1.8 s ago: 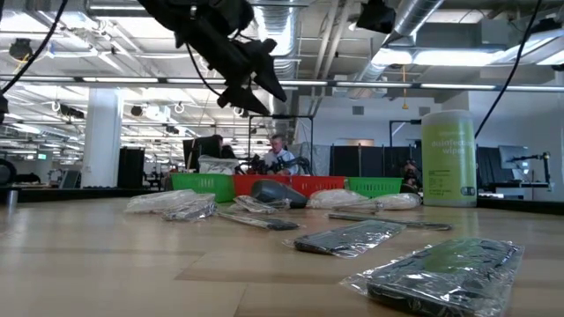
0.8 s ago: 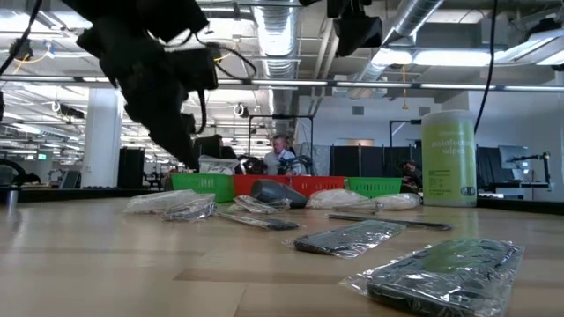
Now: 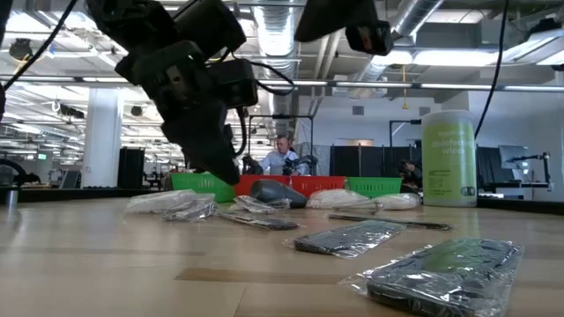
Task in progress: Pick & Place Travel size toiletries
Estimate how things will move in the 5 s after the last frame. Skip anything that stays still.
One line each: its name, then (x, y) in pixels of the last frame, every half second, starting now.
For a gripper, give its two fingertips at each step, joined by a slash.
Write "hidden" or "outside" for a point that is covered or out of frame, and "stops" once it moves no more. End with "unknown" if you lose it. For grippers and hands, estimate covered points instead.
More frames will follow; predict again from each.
black comb in clear wrapper: (258, 221) (281, 220) (297, 219) (301, 218) (302, 219) (303, 219) (299, 220) (277, 222) (278, 220) stops
robot's left gripper: (236, 183)/(236, 183) (236, 222)/(236, 222) (286, 181)/(286, 181) (264, 203)/(264, 203) (248, 215)/(248, 215) (265, 211)/(265, 211) (241, 222)/(241, 222) (251, 181)/(251, 181) (244, 214)/(244, 214) (230, 229)/(230, 229) (222, 237)/(222, 237)
robot's right gripper: (300, 42)/(300, 43) (297, 79)/(297, 79) (299, 86)/(299, 86) (338, 125)/(339, 126) (353, 143)/(353, 144) (354, 146)/(354, 146) (358, 150)/(358, 150) (337, 133)/(337, 134) (324, 107)/(334, 131) (315, 121)/(336, 152) (301, 184)/(325, 210)

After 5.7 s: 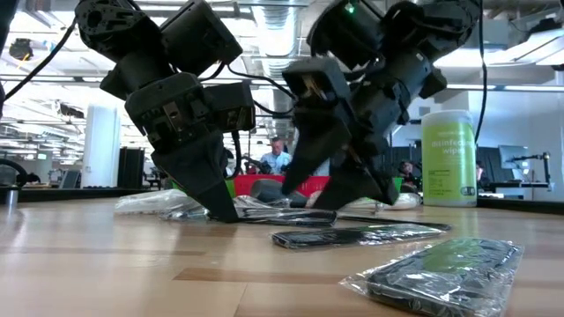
black comb in clear wrapper: (277, 217) (279, 163) (281, 110) (284, 56) (311, 116) (315, 159) (313, 163) (321, 165) (324, 166) (324, 166) hidden
robot's left gripper: (222, 238)/(222, 238) (225, 237)/(225, 237) (239, 172)/(239, 172) outside outside outside (262, 4)/(262, 4) stops
robot's right gripper: (283, 192)/(305, 218) (275, 197)/(291, 217) (283, 170)/(283, 171) (285, 54)/(285, 54) (319, 124)/(319, 124) (308, 159)/(308, 159) (312, 165)/(312, 165) (316, 176)/(316, 176) (316, 175)/(317, 175) (313, 175)/(318, 176) (308, 167)/(318, 170)

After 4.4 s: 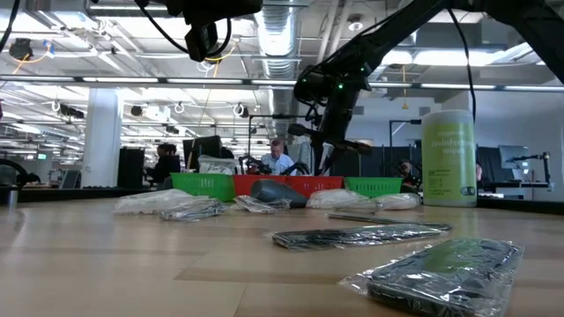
robot's left gripper: (261, 6)/(261, 6) (261, 6)/(261, 6) (263, 10)/(263, 10) (262, 15)/(262, 15) (262, 16)/(262, 16) (262, 18)/(262, 18) (262, 19)/(262, 18) (262, 20)/(262, 19) (260, 16)/(260, 15) (257, 17)/(258, 17) (256, 20)/(257, 19)
robot's right gripper: (314, 175)/(317, 176) (310, 173)/(319, 175) (302, 124)/(310, 129) (314, 110)/(320, 114) (319, 125)/(319, 125) (323, 56)/(323, 56) (324, 58)/(324, 58) (321, 111)/(321, 111) (317, 166)/(317, 166) (307, 181)/(307, 181) (315, 185)/(316, 185)

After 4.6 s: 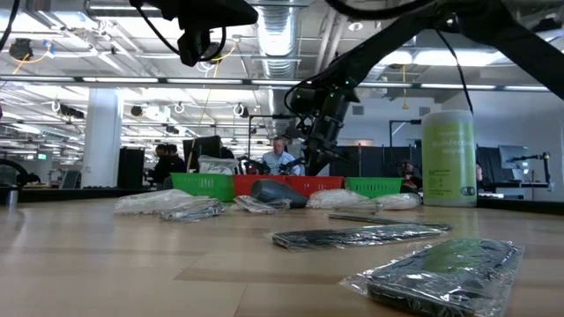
robot's left gripper: (257, 18)/(257, 18) (256, 21)/(256, 20) (256, 21)/(256, 21) (257, 23)/(257, 22) (257, 23)/(257, 23) (257, 27)/(257, 27) (257, 31)/(257, 30) (257, 31)/(257, 31) (255, 41)/(255, 41) (241, 129)/(241, 129) (280, 148)/(280, 148)
robot's right gripper: (306, 181)/(306, 181) (313, 184)/(318, 186) (307, 183)/(323, 187) (317, 167)/(324, 169) (357, 173)/(357, 173) (364, 192)/(364, 192) (367, 204)/(367, 204) (357, 158)/(357, 158) (356, 89)/(356, 89) (350, 80)/(350, 80) (379, 138)/(379, 138)

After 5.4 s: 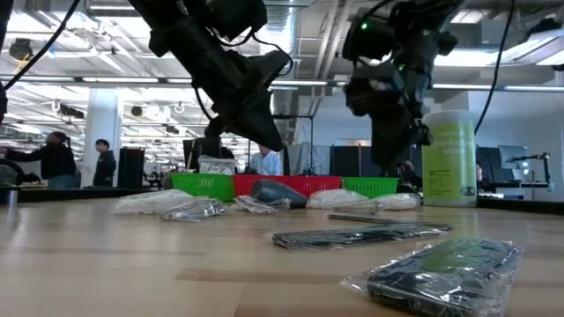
small white wrapped toiletry: (360, 208) (360, 208) (362, 208) (363, 201) (363, 183) (362, 166) hidden hidden hidden hidden hidden
robot's left gripper: (282, 150)/(282, 149) (283, 145)/(283, 145) (284, 139)/(284, 139) (285, 136)/(285, 136) (286, 132)/(286, 132) (286, 130)/(286, 130) (286, 130)/(286, 130) (281, 136)/(281, 136) (276, 142)/(277, 142) stops
robot's right gripper: (372, 164)/(378, 170) (355, 195)/(366, 198) (364, 222)/(372, 221) (368, 180)/(370, 182) (339, 81)/(342, 85) (355, 143)/(358, 145) (363, 175)/(366, 175) (363, 192)/(366, 192) (361, 194)/(364, 194) (363, 204)/(366, 204) (361, 203)/(367, 203)

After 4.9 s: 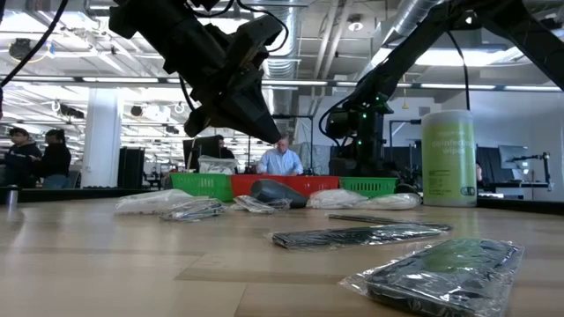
white vanity pack: (157, 203) (157, 203) (157, 203) (157, 203) (157, 203) (157, 203) (157, 203) (159, 201) (154, 199) (161, 128) hidden
robot's left gripper: (278, 141)/(278, 140) (281, 138)/(281, 138) (283, 134)/(283, 133) (216, 97)/(216, 96) (172, 97)/(172, 96) (123, 151)/(123, 151) (135, 203)/(131, 207) (133, 217)/(128, 227) (130, 222)/(130, 223) (141, 96)/(141, 96) outside
robot's right gripper: (361, 204)/(366, 204) (352, 177)/(366, 178) (339, 156)/(351, 162) (325, 67)/(325, 68) (305, 21)/(305, 21) (266, 33)/(266, 33) (258, 27)/(258, 27) (257, 25)/(257, 25) (257, 25)/(257, 25) (253, 15)/(253, 15) outside

